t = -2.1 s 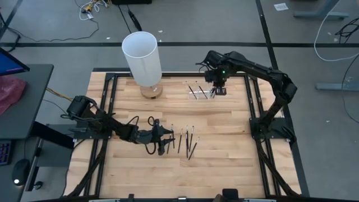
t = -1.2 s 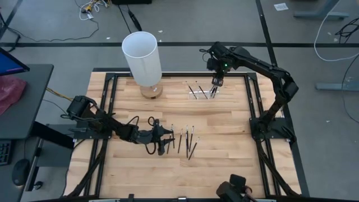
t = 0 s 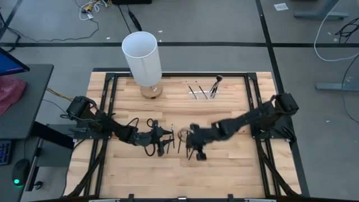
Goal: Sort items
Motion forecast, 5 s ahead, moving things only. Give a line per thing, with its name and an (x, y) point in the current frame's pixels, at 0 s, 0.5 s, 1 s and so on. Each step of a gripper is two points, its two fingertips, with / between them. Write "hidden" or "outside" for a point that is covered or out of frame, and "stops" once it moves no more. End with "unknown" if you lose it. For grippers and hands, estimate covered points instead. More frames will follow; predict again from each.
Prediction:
thin black makeup brush: (194, 148) (194, 148) (194, 148) (195, 148) (197, 148) (200, 148) (200, 148) (202, 148) (203, 147) (205, 148) (206, 153)
robot's right gripper: (186, 148)/(186, 147) (189, 153)/(189, 151) (197, 145)/(201, 141) (195, 144)/(199, 141) (194, 142)/(197, 140) (198, 143)/(200, 141) (198, 144)/(201, 141) (199, 145)/(203, 140) (201, 143)/(203, 141) (202, 143)/(202, 142) (196, 150)/(196, 150)

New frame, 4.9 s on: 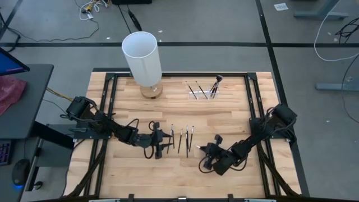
thin black makeup brush: (209, 151) (193, 157) (192, 158) (192, 157) (191, 157) (191, 138) (190, 107) (188, 88) (190, 88) (191, 91) (192, 91)
robot's left gripper: (173, 137)/(173, 144) (175, 147)/(174, 154) (180, 156)/(177, 164) (181, 156)/(179, 162) (180, 158)/(180, 159) (181, 154)/(181, 154) (188, 110)/(188, 111) (187, 81)/(188, 81) (188, 86)/(189, 86) (190, 89)/(190, 89) (190, 89)/(190, 89)
robot's right gripper: (200, 148)/(200, 148) (185, 158)/(185, 157) (183, 159)/(183, 158) (183, 159)/(183, 158) (183, 158)/(183, 157) (191, 155)/(191, 150) (205, 150)/(207, 146) (204, 151)/(205, 147) stops

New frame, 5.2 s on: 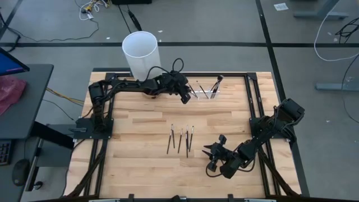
black makeup brush with silver ferrule: (191, 139) (191, 139) (191, 139) (191, 139) (191, 139) (191, 139) (191, 139) (195, 138) (200, 137) (205, 136) (210, 134)
robot's left gripper: (189, 88)/(191, 90) (189, 83)/(192, 87) (186, 98)/(187, 100) (187, 86)/(187, 87) (190, 84)/(190, 85) (180, 116)/(180, 116) (172, 131)/(172, 132) stops
robot's right gripper: (202, 151)/(204, 147) (202, 151)/(204, 147) (202, 151)/(204, 147) (202, 150)/(203, 146) (201, 150)/(203, 146) (194, 146)/(197, 141) (189, 137)/(194, 131) (190, 134)/(194, 129) (193, 137)/(195, 133) (204, 137)/(205, 131) (210, 136)/(211, 129)

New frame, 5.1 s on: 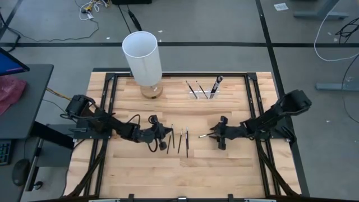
black makeup brush with silver ferrule: (211, 134) (211, 134) (210, 134) (210, 134) (210, 134) (209, 134) (209, 134) (209, 133) (209, 133) (206, 134) (201, 136)
robot's left gripper: (173, 129)/(173, 129) (174, 130)/(175, 130) (174, 133)/(174, 133) (174, 133)/(174, 133) (174, 132)/(174, 133) (174, 132)/(174, 133) (174, 133)/(174, 133) (174, 134)/(174, 135) (174, 135)/(174, 136) (174, 135)/(174, 135) (178, 137)/(178, 140)
robot's right gripper: (209, 137)/(210, 130) (208, 136)/(208, 133) (208, 135)/(208, 134) (204, 133)/(204, 133) (204, 136)/(205, 130) (206, 137)/(207, 132) (207, 135)/(208, 133) (208, 134)/(208, 133) (206, 133)/(206, 133) (202, 133)/(202, 133) (195, 137)/(195, 137)

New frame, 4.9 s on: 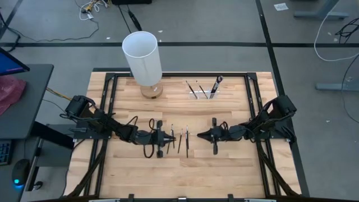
black makeup brush with silver ferrule: (202, 136) (196, 139) (194, 140) (193, 140) (190, 140) (188, 135) (191, 126) (198, 115) (201, 103) (202, 88) (203, 85)
robot's left gripper: (176, 138)/(176, 140) (181, 132)/(180, 142) (185, 136)/(184, 144) (185, 140)/(185, 141) (185, 139)/(185, 139) (185, 132)/(185, 133) (185, 133)/(185, 135) (179, 130)/(180, 137) (183, 135)/(183, 141) stops
robot's right gripper: (197, 136)/(197, 136) (188, 141)/(188, 140) (187, 141)/(187, 141) (187, 142)/(187, 142) (189, 142)/(189, 136) (183, 139)/(184, 132) (184, 136)/(184, 135) (195, 124)/(195, 124) (199, 95)/(200, 95) (200, 79)/(200, 79) (201, 85)/(201, 84)

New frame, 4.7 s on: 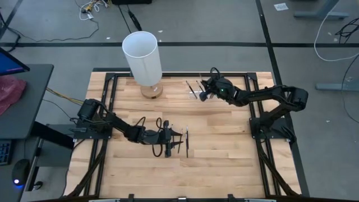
black makeup brush with silver ferrule: (202, 82) (203, 86) (203, 88) stops
robot's left gripper: (183, 135)/(184, 142) (183, 135)/(184, 141) (183, 135)/(184, 141) (183, 135)/(184, 141) (183, 135)/(184, 141) (181, 135)/(181, 142) (170, 136)/(171, 142) (170, 135)/(171, 142) (171, 136)/(173, 142) stops
robot's right gripper: (201, 82)/(201, 82) (202, 86)/(202, 86) (202, 88)/(202, 87) (200, 89)/(202, 87) (201, 85)/(204, 82) (192, 116)/(193, 113) (186, 143)/(187, 139) (186, 129)/(191, 124) (185, 131)/(189, 127) (189, 133)/(192, 130) (192, 135)/(194, 131)

